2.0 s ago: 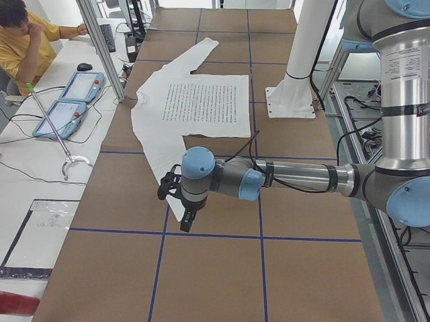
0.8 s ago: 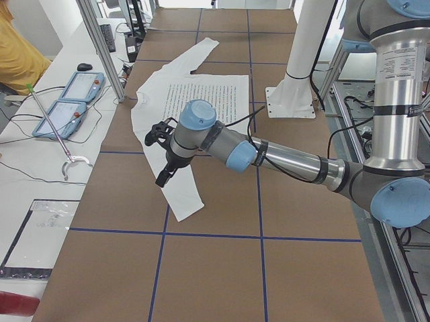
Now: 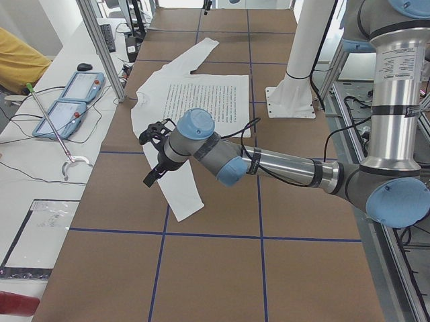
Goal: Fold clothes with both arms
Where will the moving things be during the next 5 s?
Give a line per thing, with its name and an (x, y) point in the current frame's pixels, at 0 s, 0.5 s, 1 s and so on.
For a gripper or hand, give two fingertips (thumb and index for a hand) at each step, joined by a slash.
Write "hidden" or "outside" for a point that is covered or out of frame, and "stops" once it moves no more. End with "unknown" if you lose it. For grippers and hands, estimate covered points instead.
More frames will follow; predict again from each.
robot's right gripper: (205, 19)/(204, 14) (204, 36)/(204, 31) (207, 39)/(207, 35) (208, 40)/(208, 36) (208, 41)/(208, 37) (208, 42)/(208, 38) (207, 40)/(207, 40) (202, 32)/(202, 32) (192, 22)/(192, 22) (180, 25)/(180, 25) (166, 48)/(166, 48)

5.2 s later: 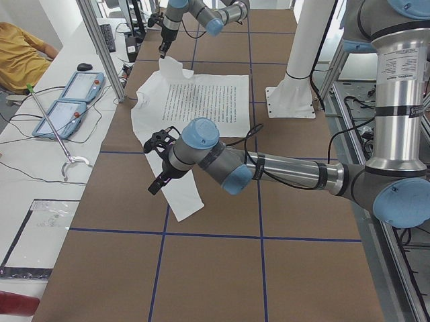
robot's left gripper: (154, 190)/(171, 174) (154, 192)/(171, 175) (154, 193)/(170, 176) (151, 193)/(168, 176) (158, 196)/(175, 181) (173, 206)/(187, 190) (185, 209)/(198, 196) (190, 207)/(203, 195) (193, 207)/(205, 196) (197, 205)/(202, 200) (200, 203)/(200, 202)
robot's right gripper: (162, 65)/(162, 65) (160, 84)/(160, 84) (155, 88)/(158, 86) (152, 87)/(159, 78) (160, 68)/(164, 59) (177, 43)/(177, 37) (187, 36)/(187, 30) stops

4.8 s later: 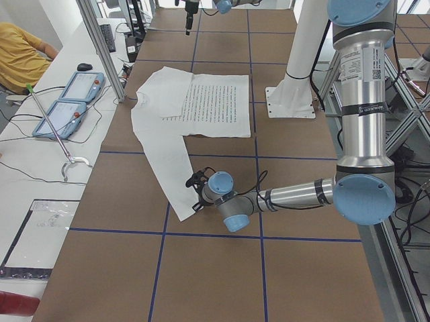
white long-sleeved shirt: (181, 119) (181, 117) (182, 114) (185, 110) (188, 106) stops
robot's left gripper: (200, 204)/(201, 204) (191, 189)/(191, 189) (161, 146)/(162, 146) (149, 105)/(149, 104) (162, 77)/(162, 77) (186, 74)/(187, 73) (184, 82)/(187, 73) (172, 99)/(180, 87) (164, 114)/(176, 103) (164, 118)/(175, 106) (164, 119)/(175, 107)
robot's right gripper: (188, 36)/(188, 29) (188, 36)/(188, 30) (188, 36)/(188, 30) (188, 36)/(188, 30) (188, 36)/(188, 30) (188, 36)/(188, 30) (187, 39)/(187, 33) (182, 58)/(184, 50) (176, 80)/(179, 70) (184, 91)/(184, 81) (190, 90)/(187, 82)

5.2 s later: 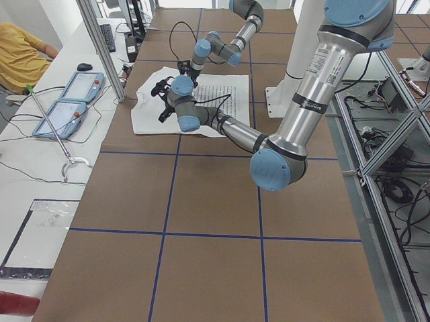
robot's left gripper: (164, 120)/(175, 108) (164, 121)/(176, 109) (165, 121)/(176, 109) (165, 121)/(176, 108) (166, 120)/(176, 107) (183, 118)/(190, 103) (216, 123)/(220, 108) (240, 131)/(241, 116) (244, 136)/(244, 123) (245, 137)/(245, 128) (249, 136)/(249, 128)
robot's right gripper: (191, 89)/(188, 82) (192, 89)/(190, 85) (192, 83)/(192, 83) (190, 76)/(190, 74) (189, 75)/(186, 65) (198, 65)/(197, 57) (221, 59)/(222, 54) (232, 63)/(233, 58) stops

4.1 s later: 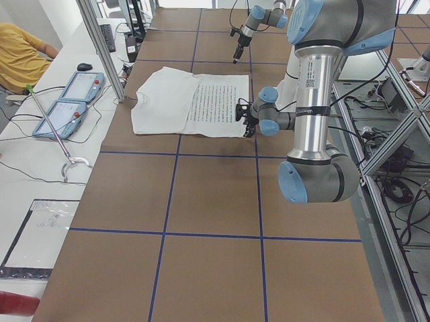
robot's left gripper: (244, 136)/(244, 124) (246, 137)/(246, 128) (249, 136)/(249, 128) (248, 130)/(248, 129) (246, 125)/(246, 125) stops
robot's right gripper: (234, 64)/(234, 59) (234, 64)/(235, 59) (234, 64)/(235, 59) (235, 65)/(235, 60) (237, 70)/(239, 65) (241, 78)/(244, 72) stops

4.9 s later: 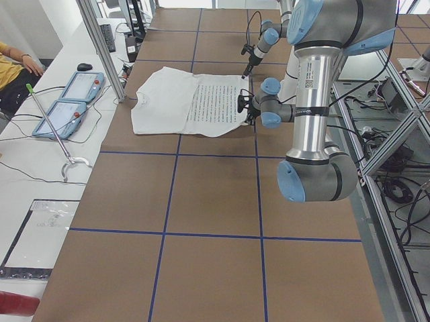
white long-sleeved shirt: (188, 104) (193, 101) (197, 98) (202, 95) (200, 94) (195, 95) (190, 97) (185, 98) stops
human hand on the right: (32, 72)/(38, 75) (35, 72)/(40, 75) (38, 72)/(42, 75) (42, 72)/(44, 75) outside outside outside outside outside outside outside
robot's left gripper: (246, 122)/(246, 122) (246, 121)/(246, 121) (247, 119)/(247, 119) (250, 105)/(250, 105) (249, 88)/(249, 87) (217, 83)/(217, 83) (185, 85)/(185, 85) (164, 95)/(164, 95) (158, 107)/(158, 107) (161, 113)/(161, 112) (162, 114)/(165, 108)
robot's right gripper: (243, 79)/(244, 75) (243, 79)/(245, 75) (244, 76)/(244, 76) (251, 52)/(252, 52) (251, 40)/(251, 40) (234, 36)/(235, 36) (211, 36)/(211, 36) (190, 45)/(191, 45) (179, 55)/(179, 54) (177, 60)/(177, 59) (176, 61)/(179, 56)

